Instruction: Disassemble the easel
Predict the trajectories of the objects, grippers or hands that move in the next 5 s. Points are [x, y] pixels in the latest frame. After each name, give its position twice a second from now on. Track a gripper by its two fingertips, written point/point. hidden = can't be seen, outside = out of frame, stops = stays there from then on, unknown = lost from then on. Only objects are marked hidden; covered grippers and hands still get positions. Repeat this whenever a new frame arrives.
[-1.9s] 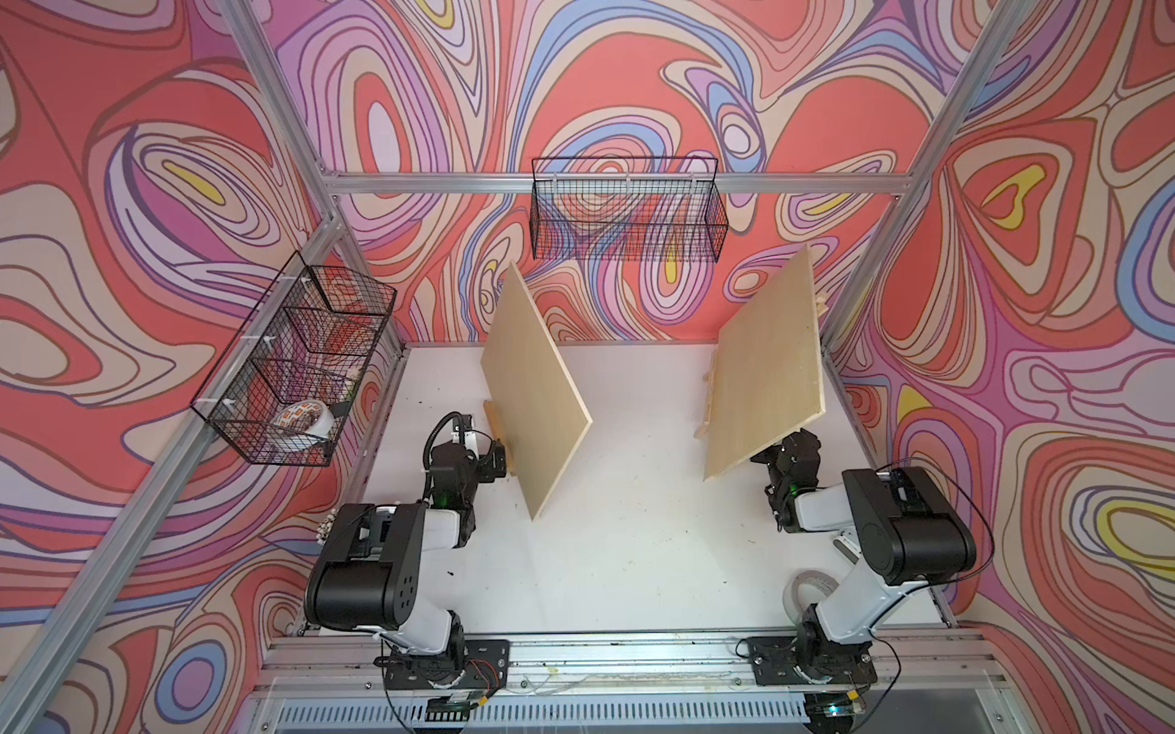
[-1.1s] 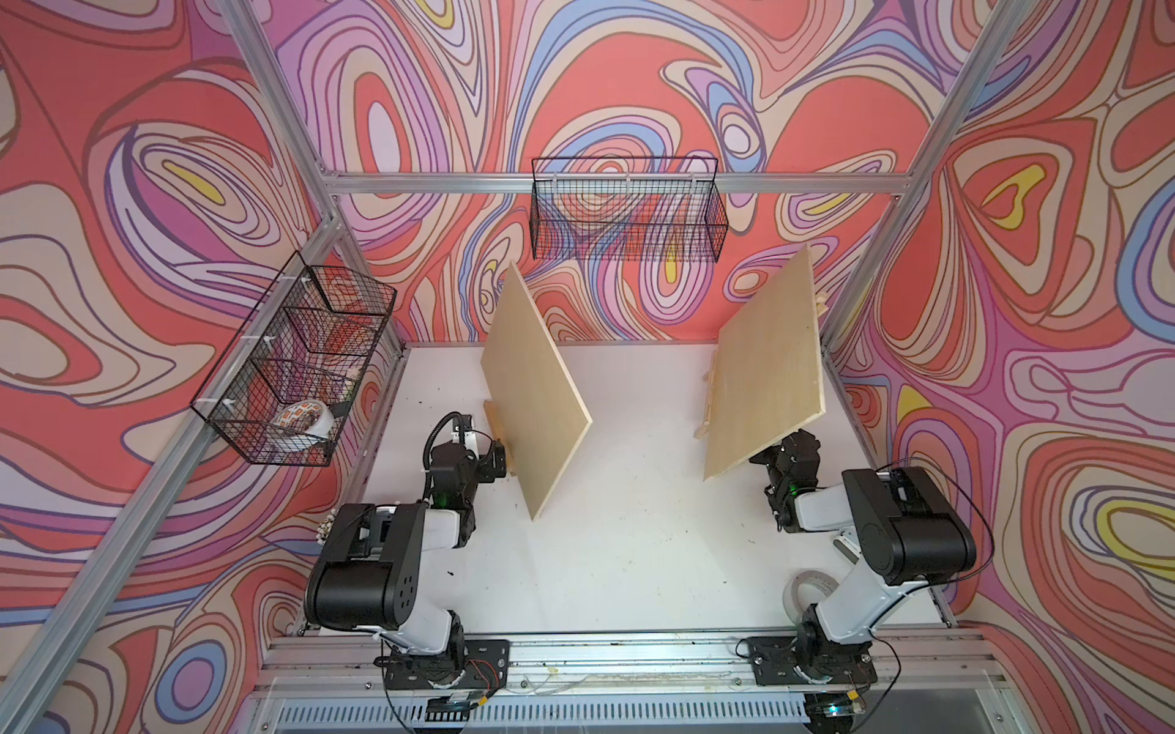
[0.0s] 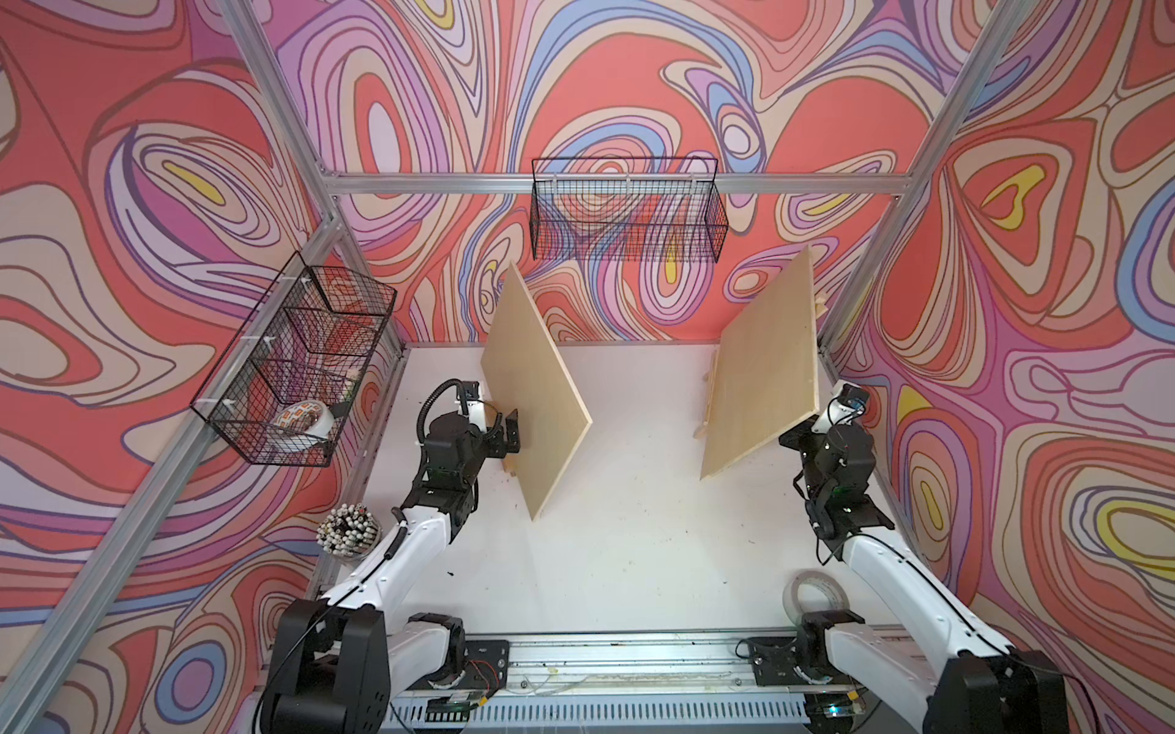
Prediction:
plywood board: [531, 391] [531, 391] [531, 391] [531, 391] [528, 389] [526, 388] [527, 387] [525, 389] [504, 388] [482, 386] [479, 378]
robot's left gripper: [471, 409]/[517, 412] [501, 377]/[549, 382] [481, 361]/[533, 355] [479, 378]/[532, 370] [451, 441]/[508, 439] [458, 449]/[510, 440] stops
robot's right gripper: [782, 394]/[830, 409] [812, 400]/[861, 427] [846, 377]/[896, 408] [797, 300]/[825, 312] [539, 396]/[578, 379] [553, 440]/[592, 422] [565, 455]/[602, 436] [547, 446]/[576, 428] [541, 422]/[551, 416] [542, 416]/[545, 413] [537, 396]/[540, 395]

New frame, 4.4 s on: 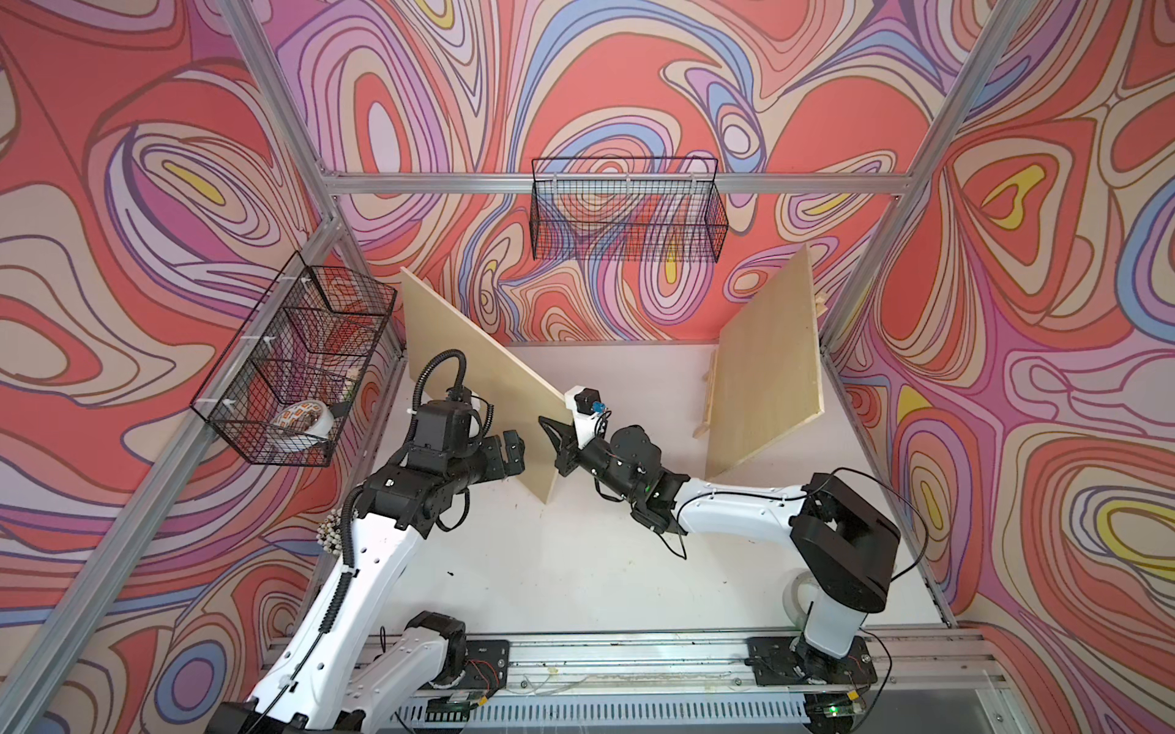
plywood board: [483, 387] [480, 380] [477, 373] [488, 362] [531, 345] [619, 455] [638, 489] [616, 490] [599, 465] [588, 461] [584, 467]
robot's left gripper: [474, 454]/[522, 444] [468, 453]/[518, 442] [463, 451]/[513, 441] [459, 450]/[511, 440] [457, 443]/[509, 437] [463, 428]/[514, 425] [484, 453]/[530, 448] [483, 472]/[529, 468] [480, 472]/[526, 468] [471, 471]/[518, 466] [466, 471]/[514, 466]
robot's right gripper: [540, 417]/[544, 415] [539, 400]/[543, 398] [531, 388]/[534, 386] [549, 375]/[553, 374] [628, 371]/[631, 369] [707, 446]/[710, 444] [717, 473]/[720, 471] [682, 439]/[685, 439] [662, 421]/[665, 421] [651, 415]/[654, 416] [647, 419]/[650, 419]

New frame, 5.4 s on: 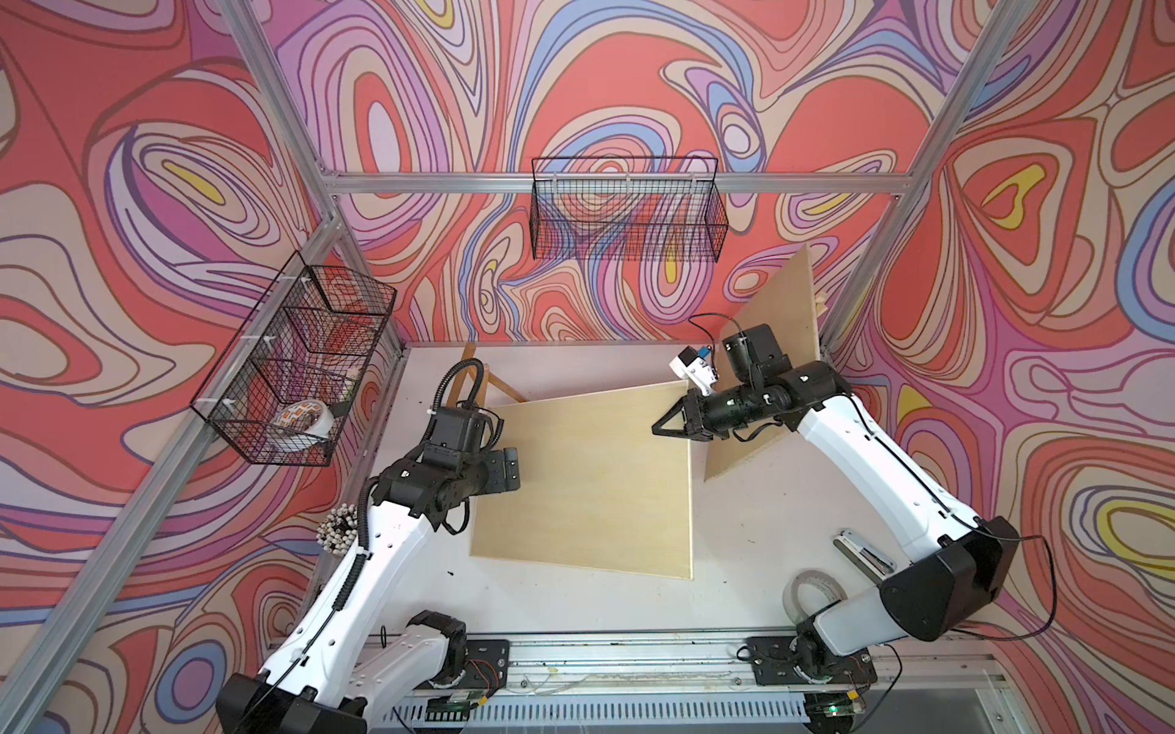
plywood board: [589, 481] [576, 497] [571, 508] [566, 508] [569, 507] [564, 517] stops
robot's left gripper: [467, 471]/[515, 466] [468, 471]/[516, 466] [468, 472]/[517, 466] [469, 472]/[518, 466] [470, 473]/[519, 467] [470, 473]/[520, 467] [472, 473]/[522, 467] [458, 465]/[506, 459] [416, 465]/[472, 449] stops
robot's right gripper: [656, 434]/[659, 435] [643, 442]/[646, 444] [635, 449]/[639, 451] [632, 453]/[639, 457] [637, 447]/[652, 453] [646, 447]/[672, 456] [627, 432]/[651, 438] [542, 372]/[564, 369] [474, 411]/[498, 405] [460, 412]/[483, 406] [458, 411]/[468, 408]

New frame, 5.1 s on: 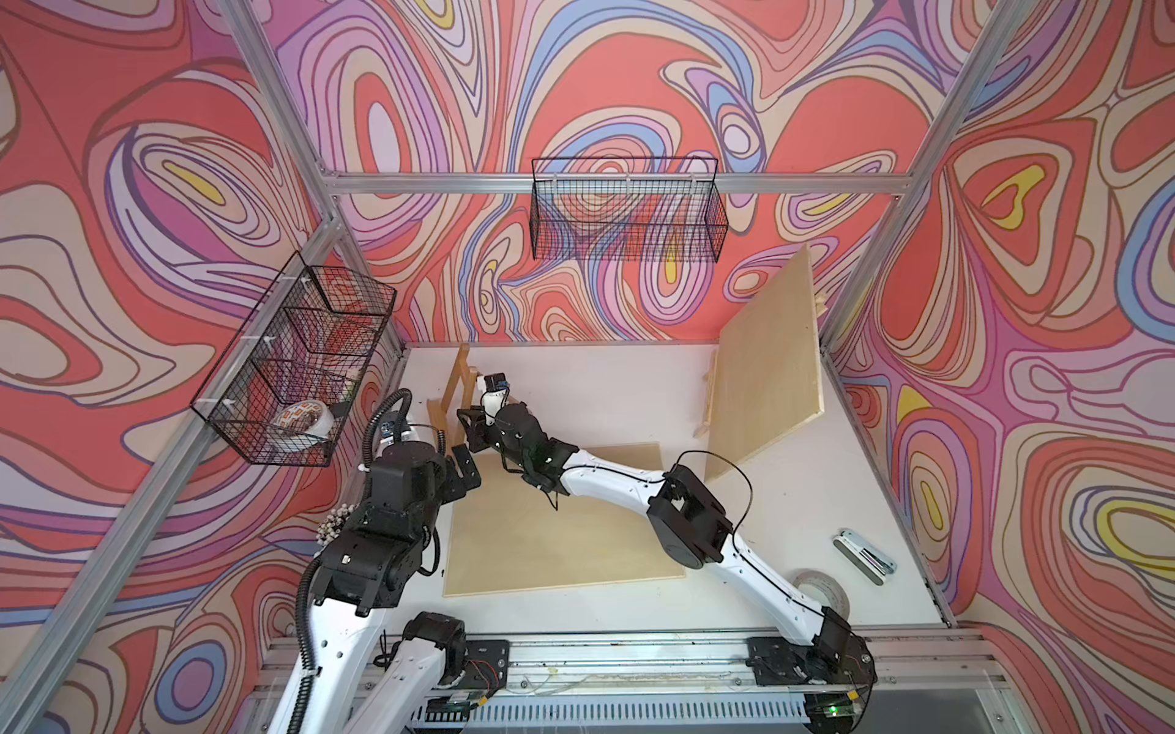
small wooden easel: [463, 391] [452, 393] [459, 391] [512, 372] [558, 380] [566, 386] [567, 391] [566, 391] [555, 392] [536, 389] [529, 387]
robot's left gripper: [409, 466]/[464, 447] [410, 466]/[465, 447] [411, 466]/[466, 447] [431, 465]/[482, 451] [468, 452]/[514, 443] [510, 423]/[549, 412] [530, 426]/[554, 418] [536, 420]/[547, 417] [528, 410]/[535, 408] [500, 407]/[508, 406] [498, 408]/[506, 406]
robot's right gripper: [458, 410]/[467, 407] [459, 404]/[465, 402] [472, 397]/[477, 396] [535, 360]/[539, 363] [584, 376]/[586, 380] [586, 383]/[588, 387] [585, 387]/[587, 391] [585, 388]/[587, 392] [580, 385]/[585, 397] stops

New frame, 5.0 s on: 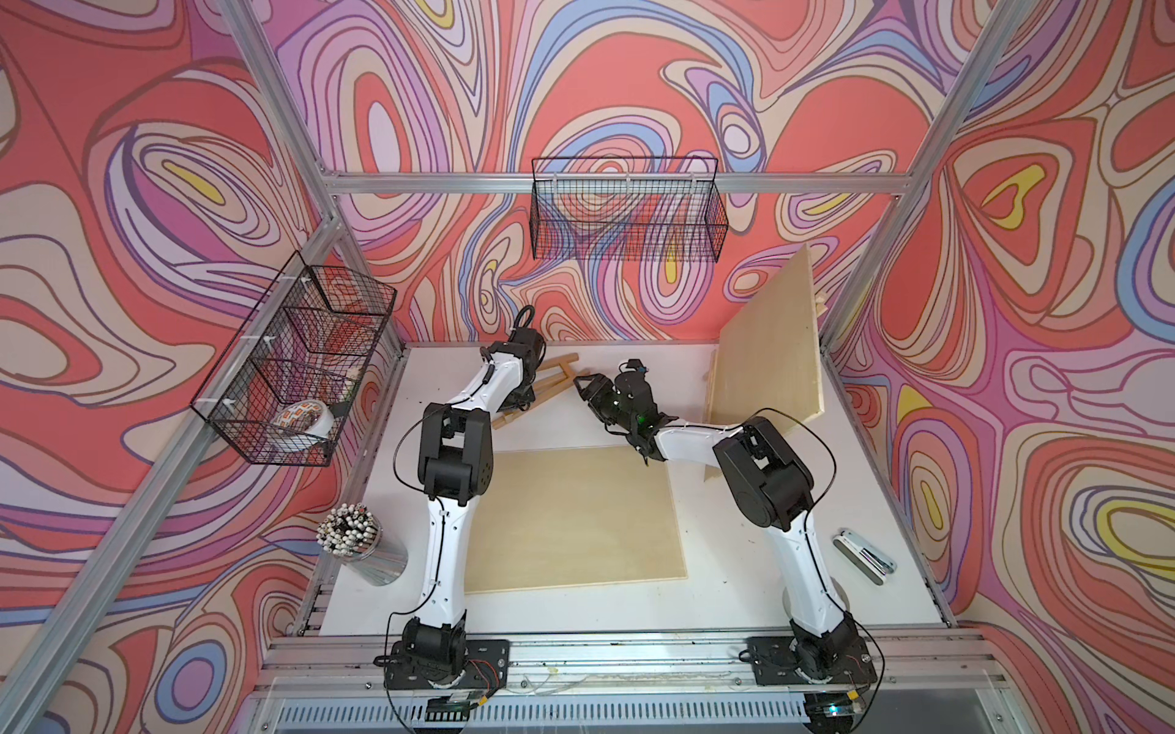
robot's left gripper: [498, 408]/[506, 406] [485, 414]/[502, 410] [481, 412]/[513, 403] [513, 401]/[561, 391] [510, 404]/[565, 404] [589, 428]/[633, 442] [629, 455]/[667, 474] [565, 425]/[611, 424] stops
robot's right gripper: [575, 378]/[586, 392] [576, 378]/[587, 391] [573, 379]/[585, 391] [563, 368]/[580, 375] [533, 367]/[558, 361] [597, 414]/[624, 406] [643, 453]/[675, 450] [712, 486]/[750, 485] [732, 456]/[771, 463] [729, 423]/[758, 430] [733, 415]/[760, 423]

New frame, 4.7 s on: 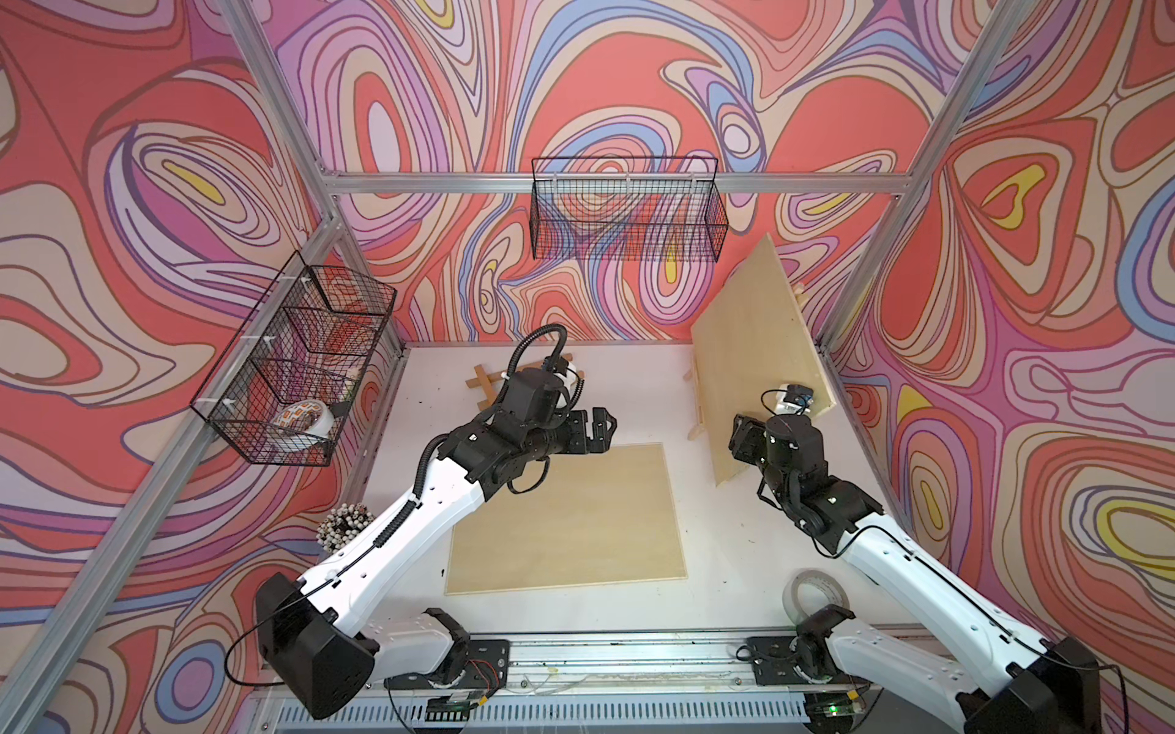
robot's right gripper: [738, 417]/[764, 426] [734, 415]/[761, 423] [753, 419]/[780, 427] [753, 416]/[781, 423] [752, 427]/[779, 435] [744, 434]/[788, 444] [756, 444]/[795, 457] [755, 449]/[774, 454] [761, 440]/[771, 442] stops

